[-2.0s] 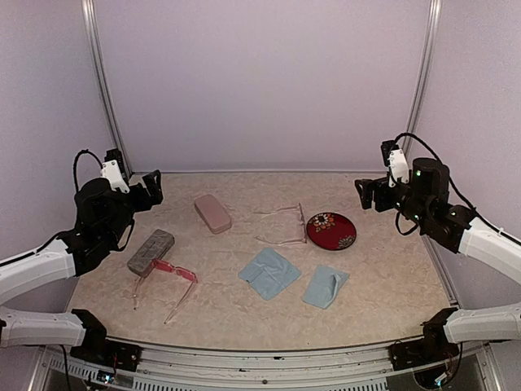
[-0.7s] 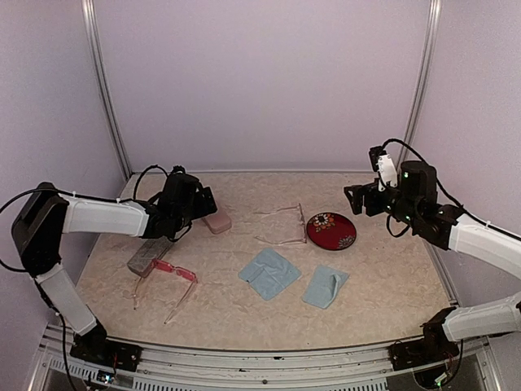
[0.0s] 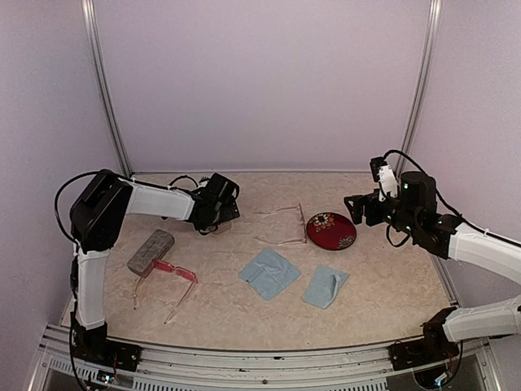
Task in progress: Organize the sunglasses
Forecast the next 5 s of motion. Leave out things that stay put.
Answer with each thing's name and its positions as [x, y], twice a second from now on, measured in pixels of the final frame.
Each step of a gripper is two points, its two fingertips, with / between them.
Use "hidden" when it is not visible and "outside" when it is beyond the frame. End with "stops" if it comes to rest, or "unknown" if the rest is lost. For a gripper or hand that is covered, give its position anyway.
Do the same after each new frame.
pink glasses case: [212, 213] hidden hidden [224, 204] [239, 206] [256, 209] [266, 209] [267, 209] [264, 211] [267, 211] [276, 210]
robot's left gripper: [203, 218]/[231, 209] [206, 222]/[231, 214] [200, 225]/[221, 223] [208, 218]/[229, 220] [239, 218]/[254, 224] [247, 220]/[260, 227] [254, 219]/[262, 226] [255, 218]/[261, 225] [251, 217]/[260, 222] [251, 220]/[270, 229] [250, 226]/[274, 238]
robot's right gripper: [346, 199]/[375, 192] [347, 201]/[376, 194] [347, 201]/[375, 194] [317, 218]/[342, 210] [279, 224]/[294, 213] [274, 217]/[286, 209] [272, 219]/[277, 207] [272, 219]/[274, 205] [271, 213]/[278, 202] [267, 194]/[278, 195] [270, 200]/[276, 202]

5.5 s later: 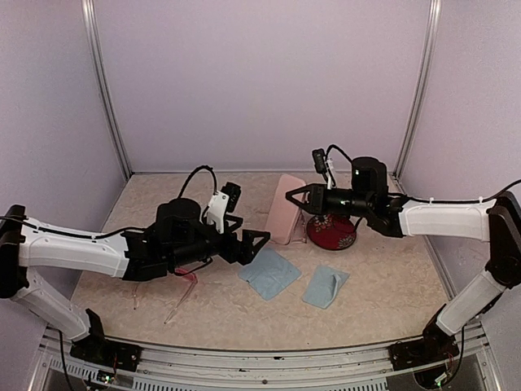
pink glasses case: [285, 209] [285, 217] [278, 223] [275, 219] [273, 213] [267, 215] [265, 217] [264, 218] [266, 219] [270, 222] [270, 224]
robot's left gripper: [242, 221]/[268, 235] [247, 224]/[259, 234] [271, 233]/[273, 238] [268, 231]/[271, 233] [267, 224]/[275, 226] [260, 226]/[268, 227] [258, 228]/[267, 230] [258, 229]/[266, 230] [255, 228]/[273, 232] [241, 224]/[262, 231] [255, 235]/[265, 248]
robot's right gripper: [287, 196]/[291, 195] [285, 203]/[286, 200] [280, 209]/[278, 205] [273, 202]/[278, 195] [258, 201]/[279, 198] [257, 205]/[279, 203] [255, 209]/[274, 207] [254, 209]/[273, 208] [255, 210]/[274, 208] [269, 213]/[284, 207] [269, 221]/[273, 210]

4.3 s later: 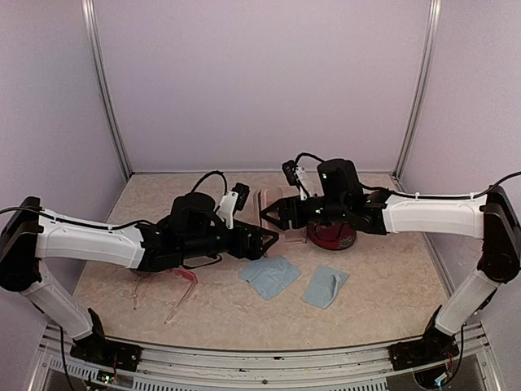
robot's left gripper: [252, 228]/[277, 236] [249, 229]/[261, 241] [263, 239]/[268, 253] [267, 245]/[269, 256] [265, 243]/[268, 253] [264, 238]/[268, 246] [262, 243]/[265, 252] [260, 241]/[260, 248] [260, 237]/[262, 241] [268, 232]/[279, 239] [268, 232]/[279, 237]
robot's right gripper: [263, 213]/[280, 209] [269, 219]/[277, 208] [268, 221]/[268, 209] [267, 223]/[266, 212] [266, 223]/[266, 210] [260, 230]/[264, 214] [267, 231]/[269, 220] [278, 226]/[283, 218] [281, 224]/[287, 218] [276, 228]/[282, 221] [276, 226]/[284, 220]

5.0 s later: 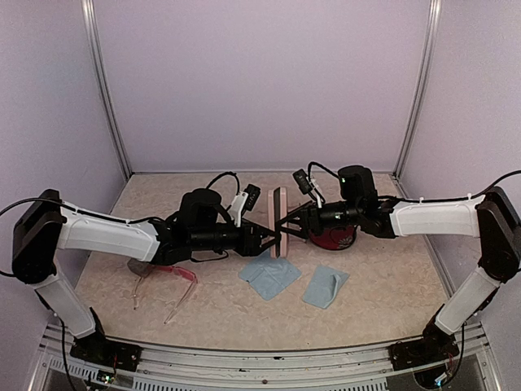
pink glasses case: [278, 222] [272, 223] [267, 225] [264, 228] [251, 237] [235, 245] [220, 251] [224, 249] [230, 248] stops
robot's left gripper: [268, 232]/[279, 237] [257, 233]/[266, 235] [253, 234]/[258, 235] [249, 233]/[258, 234] [216, 217]/[234, 220] [175, 205]/[197, 201] [166, 209]/[188, 204] [165, 209]/[187, 203] [165, 209]/[188, 203] [166, 211]/[189, 205] [181, 219]/[205, 217]
robot's right gripper: [276, 226]/[284, 220] [276, 227]/[283, 221] [275, 230]/[280, 224] [273, 232]/[278, 225] [264, 230]/[272, 226] [231, 251]/[241, 253] [223, 242]/[232, 250] [228, 235]/[239, 246] [229, 236]/[243, 247] [232, 224]/[249, 231] [274, 240]/[294, 237]

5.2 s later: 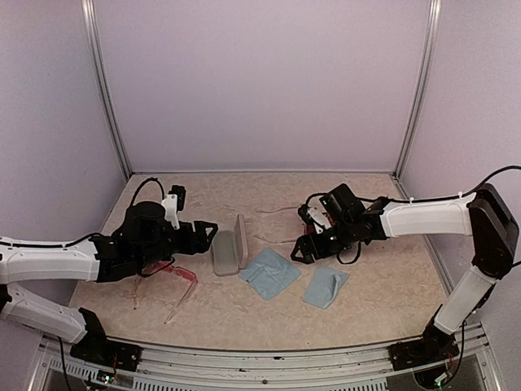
larger light blue cleaning cloth: [269, 273] [269, 273] [269, 273] [271, 275] [273, 277] [275, 279] [278, 282] [278, 283] [280, 286] [280, 291] [280, 291]
robot's left gripper: [192, 226]/[216, 227] [205, 252]/[230, 258] [204, 260]/[230, 266] [210, 263]/[236, 271] [261, 284]/[277, 299] [278, 302]/[287, 314] [274, 303]/[281, 312] [277, 307]/[277, 308] [274, 305]/[274, 305] [277, 299]/[279, 301] [277, 306]/[284, 317]
robot's right gripper: [293, 257]/[312, 251] [292, 268]/[305, 262] [286, 276]/[295, 271] [289, 275]/[294, 272] [296, 283]/[296, 283] [301, 290]/[302, 290] [300, 290]/[302, 290] [300, 290]/[302, 290] [302, 291]/[302, 291] [300, 284]/[300, 284] [299, 287]/[300, 287]

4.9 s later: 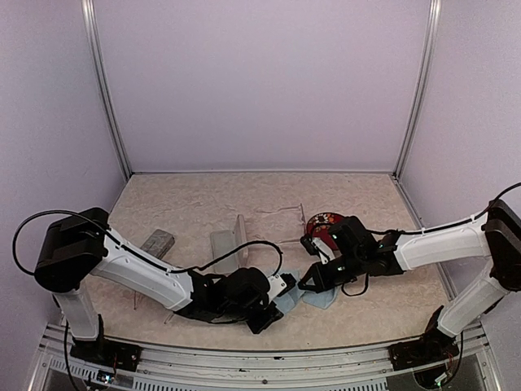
larger light blue cleaning cloth: [280, 291] [280, 291] [281, 291] [281, 290] [284, 288] [283, 301] [281, 309] [274, 308] [276, 301] stops
robot's left gripper: [275, 307]/[281, 316] [277, 307]/[285, 318] [281, 309]/[285, 314] [283, 311]/[283, 312] [280, 293]/[280, 293] [275, 298]/[275, 298] [268, 309]/[268, 309] [262, 296]/[262, 296] [257, 289]/[257, 289] [256, 284]/[256, 285] [257, 289]/[258, 290]
robot's right gripper: [299, 286]/[300, 286] [300, 287]/[300, 287] [300, 286]/[301, 286] [302, 287]/[303, 287] [302, 284]/[302, 284] [300, 289]/[301, 289] [301, 303]/[302, 303] [298, 302]/[298, 302] [295, 288]/[295, 288] [294, 281]/[295, 281] [294, 286]/[294, 286]

